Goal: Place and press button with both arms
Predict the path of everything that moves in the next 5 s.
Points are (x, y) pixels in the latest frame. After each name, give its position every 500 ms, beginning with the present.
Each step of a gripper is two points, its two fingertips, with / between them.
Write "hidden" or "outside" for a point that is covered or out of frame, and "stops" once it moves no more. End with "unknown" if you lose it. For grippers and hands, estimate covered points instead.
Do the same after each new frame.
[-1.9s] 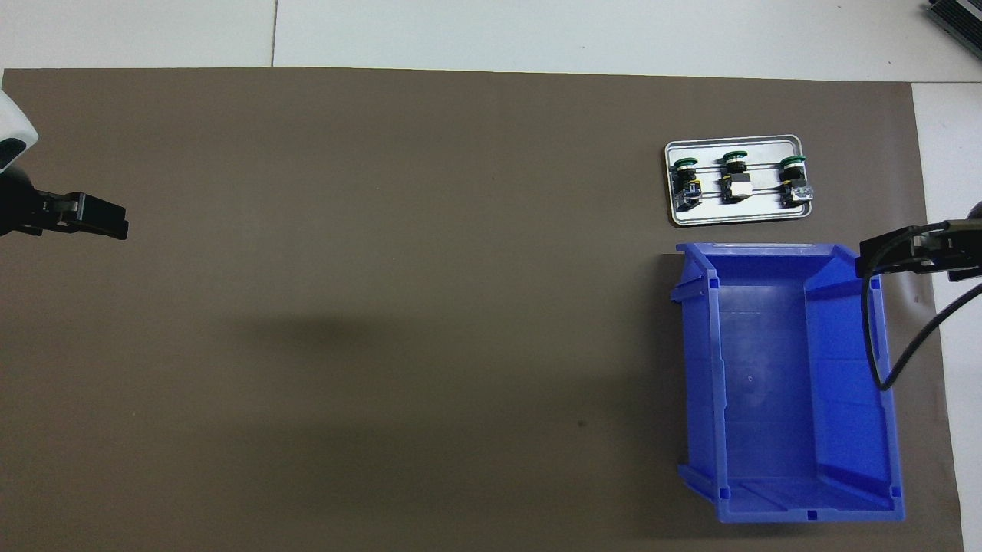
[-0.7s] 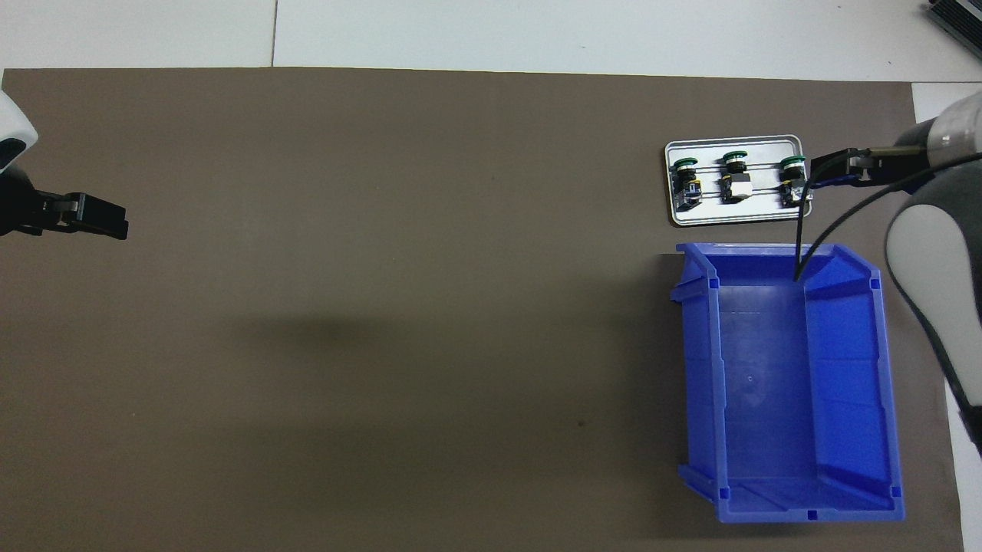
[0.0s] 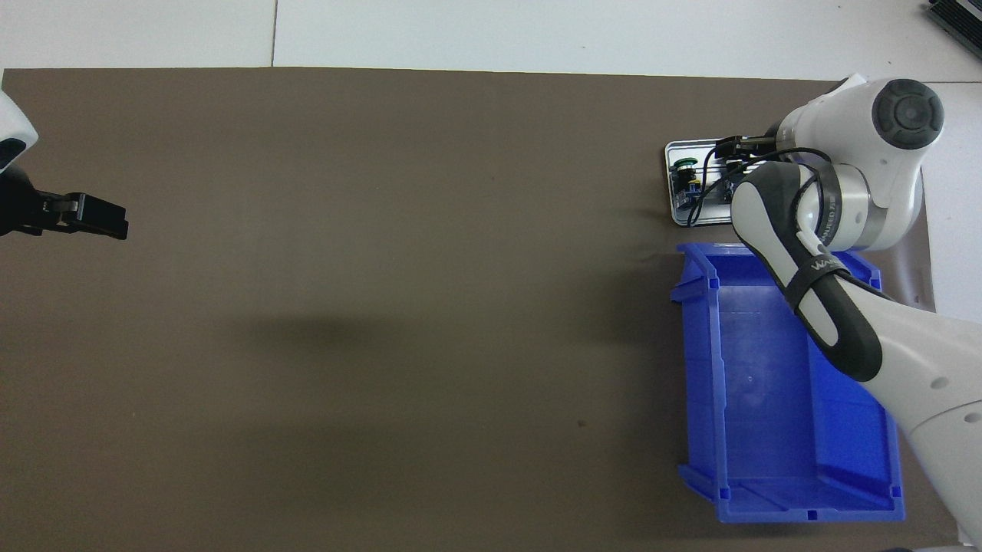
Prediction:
green-capped push button: (736, 175) (736, 175) (738, 175) (749, 157) hidden hidden hidden hidden (394, 297) hidden (387, 307)
robot's left gripper: (118, 229)/(37, 226) (118, 229)/(37, 226) (118, 229)/(37, 226) (118, 229)/(37, 226) (118, 229)/(37, 226) (118, 228)/(37, 226) (127, 228)/(47, 224) (142, 228)/(63, 218) (156, 244)/(88, 212) (201, 272)/(156, 224) (323, 301)/(297, 248)
robot's right gripper: (779, 157)/(724, 156) (762, 174)/(713, 173) (748, 177)/(725, 177) (776, 147)/(751, 140) (694, 178)/(677, 156) (530, 241)/(521, 215) (425, 294)/(421, 270) (401, 304)/(397, 280) (393, 318)/(386, 288) (411, 315)/(395, 260) (573, 248)/(540, 190)

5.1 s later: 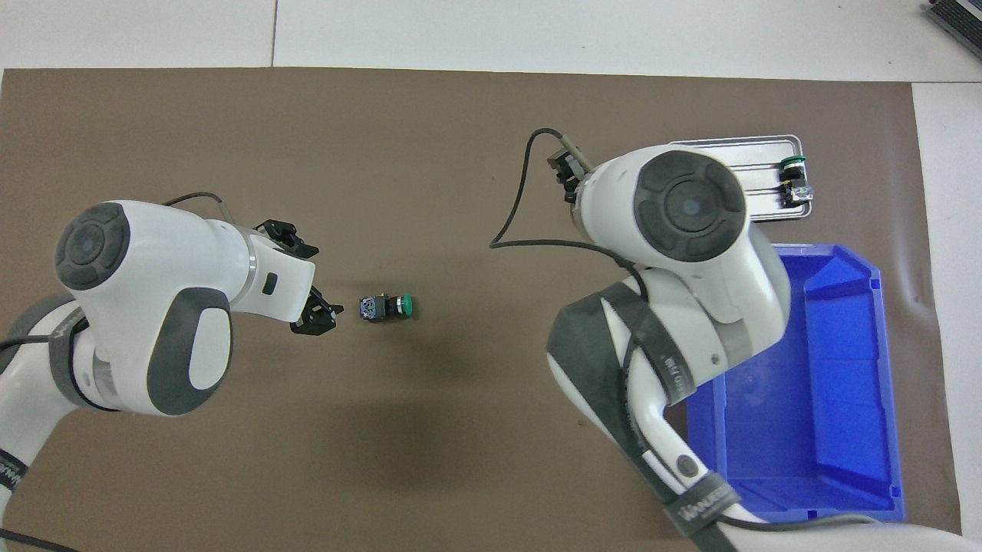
green-capped push button: (387, 307) (387, 307) (387, 307) (387, 307) hidden (386, 301) (381, 295) (373, 285) (346, 257) (329, 240) (325, 242)
robot's left gripper: (337, 305)/(314, 252) (381, 309)/(364, 258) (402, 315)/(387, 265) (404, 317)/(390, 268) (403, 319)/(390, 277) (399, 308)/(392, 285) (396, 302)/(391, 285) (373, 280)/(366, 263) (351, 248)/(343, 230) (338, 248)/(331, 230) (337, 242)/(330, 225)
robot's right gripper: (615, 233)/(577, 177) (808, 199)/(748, 159) (924, 220)/(845, 190) (976, 251)/(887, 239) (958, 253)/(871, 248) (954, 253)/(867, 249) (953, 253)/(865, 248) (952, 252)/(865, 248) (950, 256)/(863, 250) (947, 255)/(860, 250) (958, 262)/(870, 255)

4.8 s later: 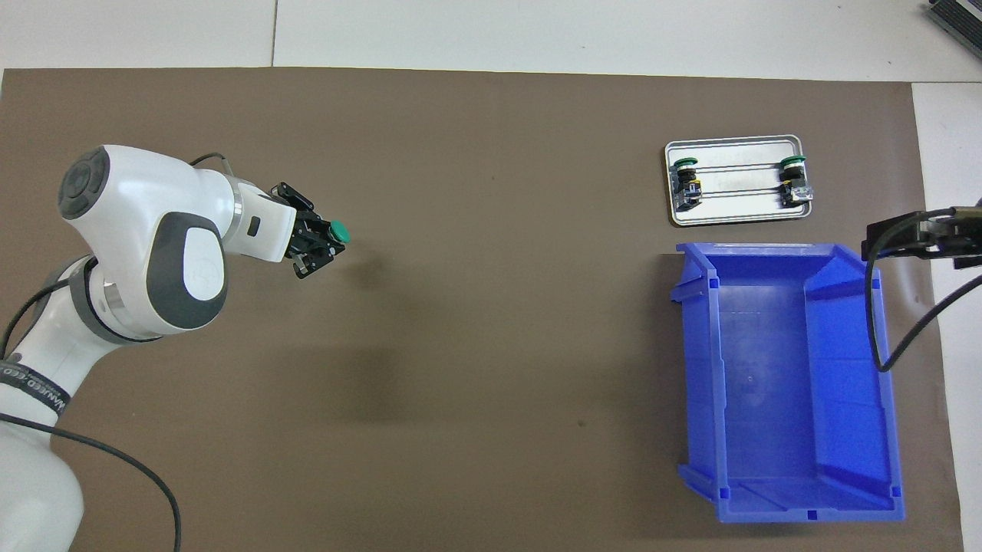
green-capped push button: (325, 238) (325, 247) (325, 256) (327, 270) (330, 289) (327, 270) (333, 241) (332, 216) (340, 212) (367, 261) (391, 306)
robot's left gripper: (339, 245)/(331, 227) (330, 244)/(323, 226) (333, 264)/(326, 246) (344, 280)/(336, 262) (336, 298)/(328, 279) (337, 262)/(326, 245) (339, 234)/(327, 219) (340, 209)/(327, 197) (357, 207)/(344, 192) (379, 262)/(368, 246) (401, 306)/(393, 289)

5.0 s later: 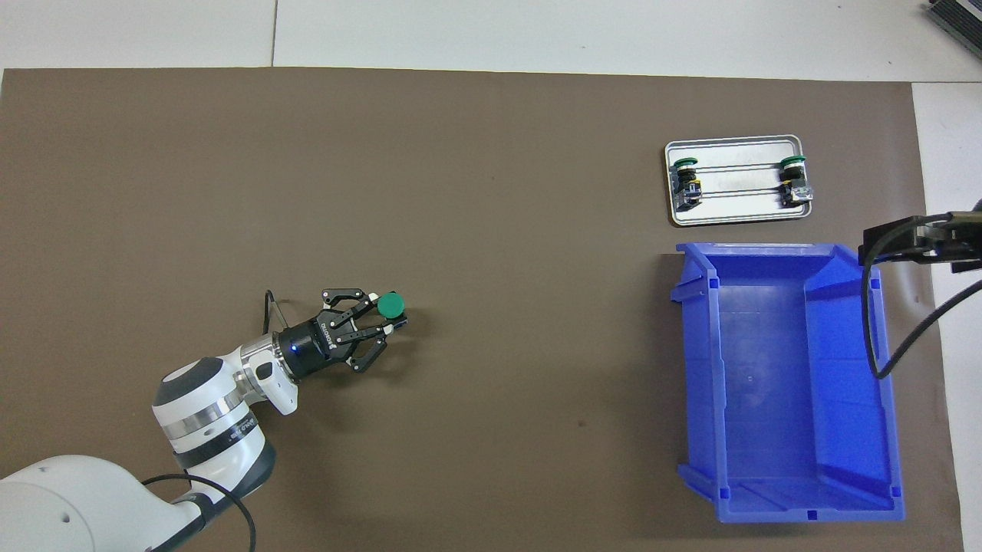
green-capped push button: (391, 308) (399, 320) (400, 335) (400, 348) stops
robot's left gripper: (402, 309)/(394, 291) (415, 336)/(408, 317) (411, 347)/(405, 328) (411, 350)/(405, 331) (412, 354)/(406, 336) (412, 355)/(406, 336) (409, 357)/(403, 338) (405, 359)/(399, 340) (405, 363)/(399, 340) (406, 368)/(397, 338) (406, 373)/(395, 336)

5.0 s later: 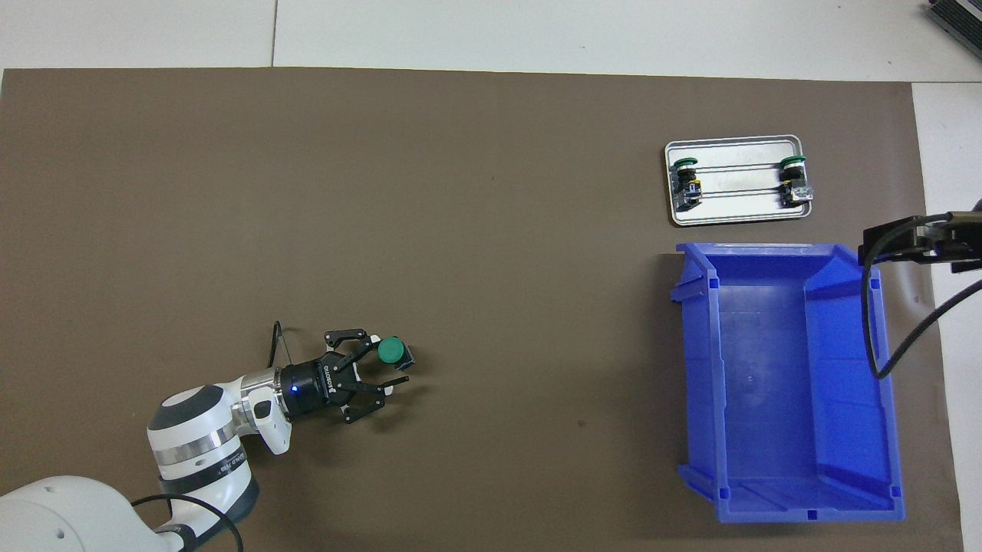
robot's left gripper: (406, 373)/(396, 336) (404, 381)/(390, 332) (407, 384)/(393, 333) (415, 389)/(402, 338) (414, 391)/(402, 338) (412, 392)/(399, 337) (411, 391)/(398, 337) (411, 390)/(397, 336) (411, 390)/(397, 334) (393, 378)/(378, 322) (365, 343)/(349, 284)

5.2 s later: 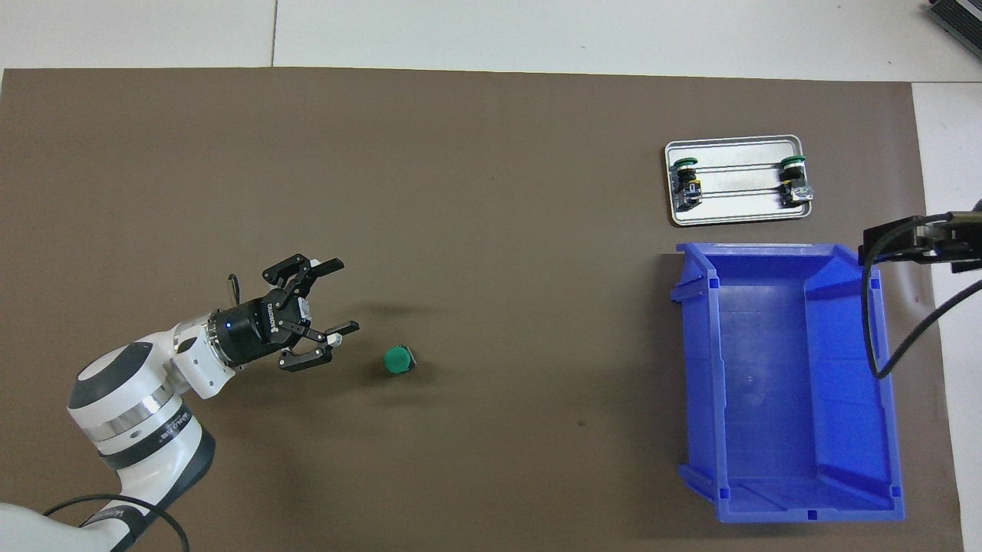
robot's left gripper: (354, 322)/(340, 264) (358, 248)/(333, 204) (400, 252)/(350, 223) (372, 262)/(314, 243) (307, 201)/(261, 190) (240, 118)/(194, 115) (147, 50)/(114, 68) outside/(88, 37) outside outside outside

